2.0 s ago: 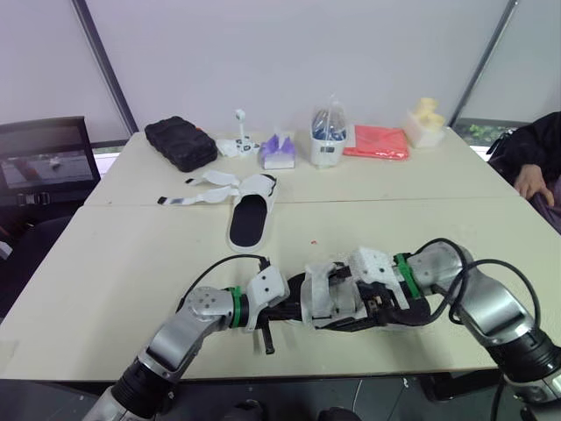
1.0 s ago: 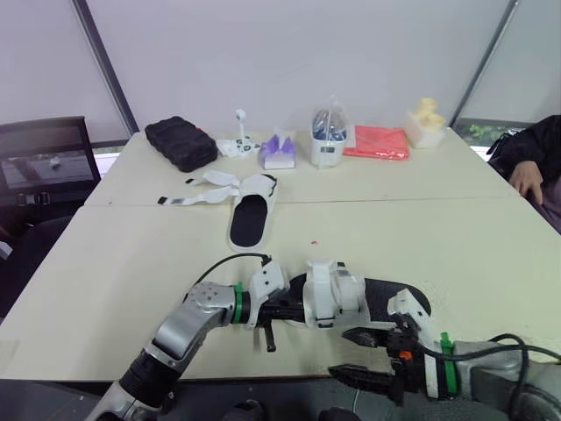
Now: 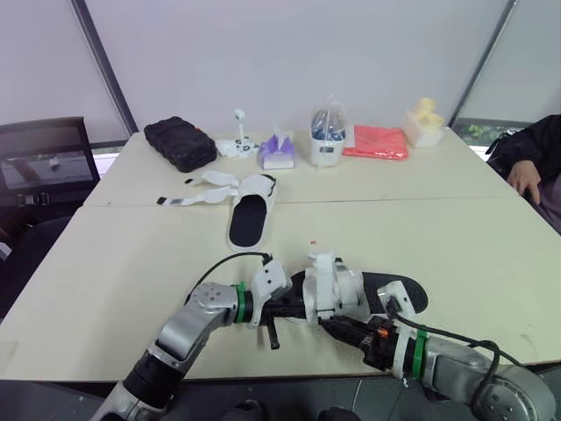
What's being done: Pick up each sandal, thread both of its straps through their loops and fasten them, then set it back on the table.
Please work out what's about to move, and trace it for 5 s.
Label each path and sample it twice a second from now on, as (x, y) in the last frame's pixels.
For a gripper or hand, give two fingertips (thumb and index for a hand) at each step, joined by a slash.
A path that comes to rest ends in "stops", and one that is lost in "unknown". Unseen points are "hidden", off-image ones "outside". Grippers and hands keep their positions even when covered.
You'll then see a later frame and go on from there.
left gripper: (323, 307)/(323, 310) (325, 305)/(325, 309) (327, 303)/(327, 307) (326, 302)/(326, 306) (326, 301)/(326, 305) (325, 301)/(325, 304) (325, 301)/(325, 304) (325, 300)/(325, 303) (325, 300)/(325, 303) (324, 300)/(324, 303) (299, 286)/(299, 290)
right gripper: (321, 317)/(319, 321) (322, 304)/(319, 308) (323, 291)/(320, 296) (324, 273)/(317, 283) (325, 255)/(314, 270) (320, 246)/(310, 261) (314, 254)/(313, 258) (326, 254)/(324, 257) (353, 261)/(350, 264) (381, 268)/(377, 270) (356, 277)/(352, 276)

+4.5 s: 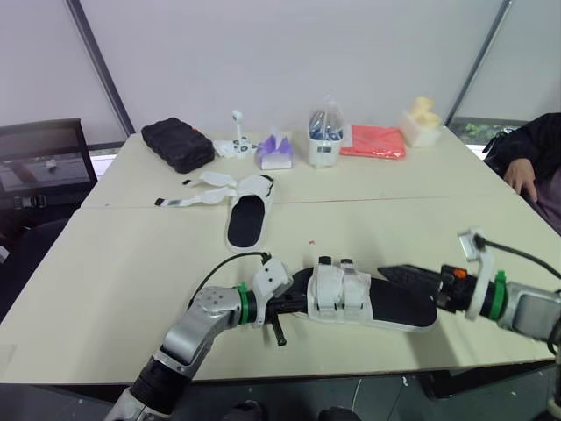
white sandal with black insole: (358, 298) (357, 298) (353, 294) (394, 238) (419, 230) (422, 231) (422, 232) (430, 235) (423, 232) stops
white sandal with black insole: (243, 207) (242, 207) (242, 207) (242, 207) (232, 210) (232, 210) (233, 210) (238, 207) (232, 209) (241, 219) (265, 258)
left gripper: (324, 300)/(324, 303) (299, 286)/(299, 290) (279, 275)/(280, 279) (284, 269)/(285, 272) (292, 262)/(293, 266) (283, 254)/(284, 258) (239, 235)/(256, 238) (216, 188)/(234, 196) (240, 183)/(246, 192) (255, 196)/(256, 202) (278, 237)/(277, 243)
right gripper: (381, 268)/(377, 270) (356, 277)/(352, 276) (334, 283)/(329, 278) (386, 219)/(384, 212) (414, 203)/(412, 196) (412, 213)/(413, 203) (361, 239)/(340, 232) (346, 222)/(318, 221) (348, 217)/(319, 216) (357, 218)/(328, 218) (363, 230)/(336, 235)
human hand on the left: (536, 201)/(516, 195) (537, 201)/(517, 195) (537, 200)/(519, 194) (542, 197)/(519, 193) (537, 189)/(508, 188) (536, 189)/(507, 187) (540, 192)/(507, 189) (543, 195)/(514, 190) (523, 189)/(502, 183) (513, 189)/(499, 184) (512, 190)/(499, 184)

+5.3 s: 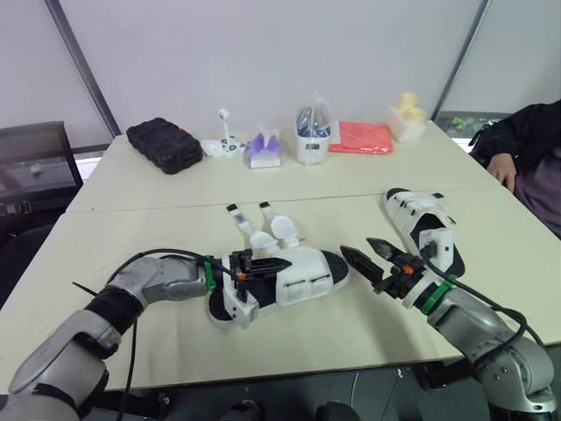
white sandal with black insole: (279, 281) (283, 293) (287, 290) (283, 290) (281, 290) (282, 290) (283, 290) (281, 290) stops
left gripper: (291, 262)/(289, 268) (297, 285)/(294, 289) (302, 276)/(296, 286) (265, 253)/(263, 284) (240, 243)/(245, 258) (248, 241)/(254, 241) (271, 232)/(278, 234) (273, 214)/(279, 218) (269, 222)/(272, 225) (287, 249)/(288, 253) (285, 261)/(285, 264)
right gripper: (366, 238)/(340, 246) (366, 244)/(341, 254) (365, 244)/(340, 254) (365, 251)/(341, 266) (355, 271)/(344, 280) (334, 290)/(333, 293) (316, 299)/(315, 302) (313, 299)/(312, 302) stops
human hand on the left: (512, 191)/(499, 185) (516, 193)/(504, 187) (513, 193)/(502, 187) (508, 191)/(496, 185) (505, 190)/(494, 184) (508, 193)/(497, 187) (512, 196)/(501, 190) (504, 184)/(493, 181) (494, 161)/(484, 167) outside outside

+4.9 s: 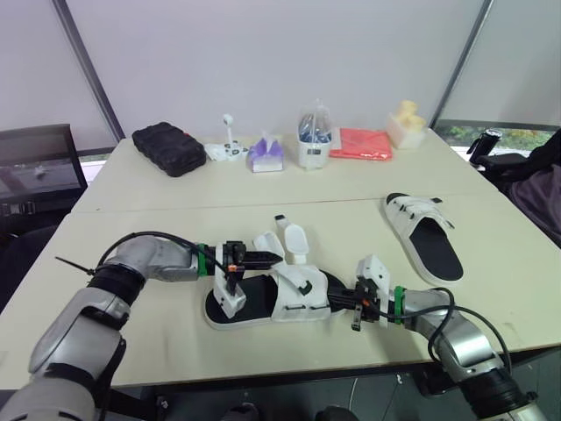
left gripper: (282, 257)/(282, 261) (295, 275)/(295, 279) (262, 244)/(275, 250) (230, 212)/(255, 221) (222, 221)/(250, 226) (254, 305)/(272, 329) (273, 324)/(291, 354) (292, 325)/(309, 354) (296, 335)/(302, 346) (295, 306)/(297, 309) (291, 271)/(295, 277)
right gripper: (312, 295)/(311, 298) (312, 295)/(311, 298) (310, 292)/(310, 296) (309, 290)/(308, 293) (307, 289)/(306, 292) (309, 289)/(308, 292) (309, 289)/(308, 292) (309, 290)/(308, 294) (309, 290)/(308, 293) (306, 288)/(305, 292) (304, 286)/(303, 289)

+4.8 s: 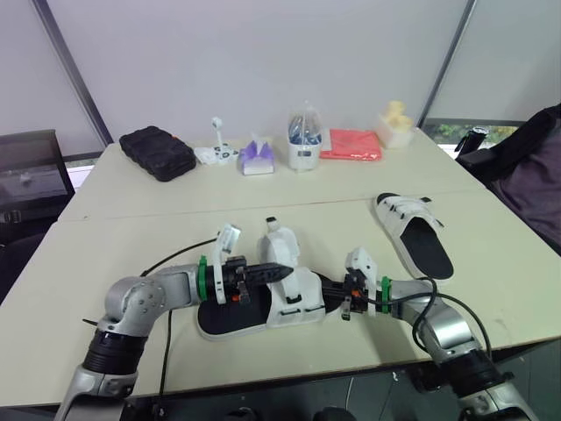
white sandal with black insole: (273, 296) (273, 296) (273, 297) (273, 297) (273, 297) (273, 297) (272, 300) (269, 297) (269, 284) stops
left gripper: (291, 268)/(294, 270) (292, 276)/(297, 287) (292, 285)/(300, 303) (282, 303)/(292, 328) (272, 326)/(283, 354) (291, 336)/(300, 355) (296, 350)/(299, 354) (301, 322)/(303, 326) (295, 262)/(299, 264) (271, 201)/(283, 205) (270, 212)/(280, 215)
right gripper: (304, 286)/(303, 289) (304, 285)/(303, 288) (303, 284)/(303, 287) (303, 283)/(302, 287) (303, 283)/(302, 287) (303, 284)/(302, 287) (303, 284)/(302, 288) (302, 282)/(301, 286) (299, 278)/(298, 282) stops

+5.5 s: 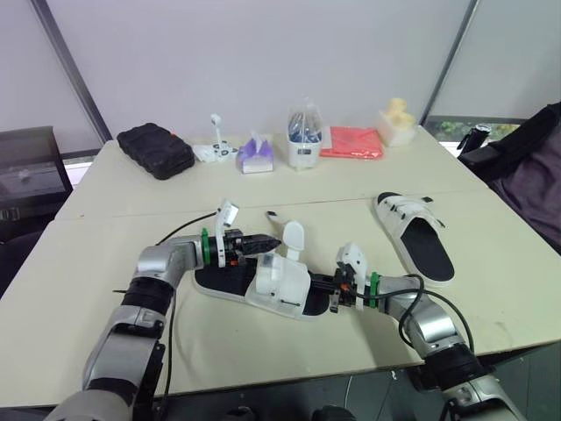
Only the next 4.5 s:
white sandal with black insole: (266, 280) (268, 275) (270, 271) (271, 270) (270, 269) (270, 267) (273, 268) (275, 273) (277, 278) (280, 281)
left gripper: (277, 239)/(281, 243) (281, 226)/(286, 229) (285, 213)/(290, 216) (290, 229)/(293, 233) (275, 215)/(288, 222) (250, 220)/(268, 233) (251, 250)/(264, 271) (267, 270)/(280, 298) (277, 281)/(293, 315) (257, 252)/(272, 276)
right gripper: (295, 278)/(295, 282) (295, 276)/(295, 280) (295, 275)/(295, 278) (297, 276)/(296, 279) (297, 276)/(296, 280) (313, 267)/(312, 271) (321, 267)/(319, 270) (319, 273)/(317, 276) (324, 275)/(322, 278) (329, 276)/(327, 280)
human hand on the right: outside outside outside outside outside outside outside (554, 239)/(557, 244) (552, 237)/(556, 242) (544, 225)/(547, 233)

